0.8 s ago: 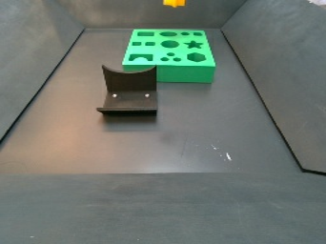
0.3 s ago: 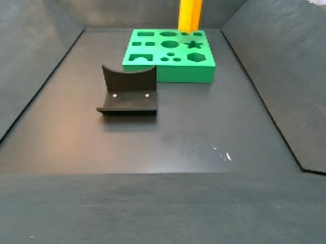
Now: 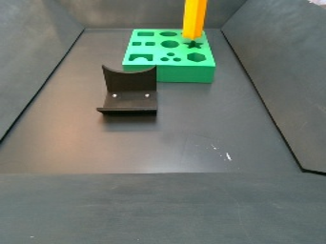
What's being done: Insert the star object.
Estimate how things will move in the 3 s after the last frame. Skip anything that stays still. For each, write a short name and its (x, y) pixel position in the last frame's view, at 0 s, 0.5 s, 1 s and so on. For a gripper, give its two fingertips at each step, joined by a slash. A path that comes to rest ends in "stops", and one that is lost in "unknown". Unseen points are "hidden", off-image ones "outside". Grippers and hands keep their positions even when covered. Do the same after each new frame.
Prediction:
yellow star peg: (194, 13) (197, 17) (198, 20) (197, 21) (198, 23) (199, 25) (199, 30)
robot gripper: outside outside outside outside outside (194, 1)/(211, 5) (194, 6)/(211, 12)

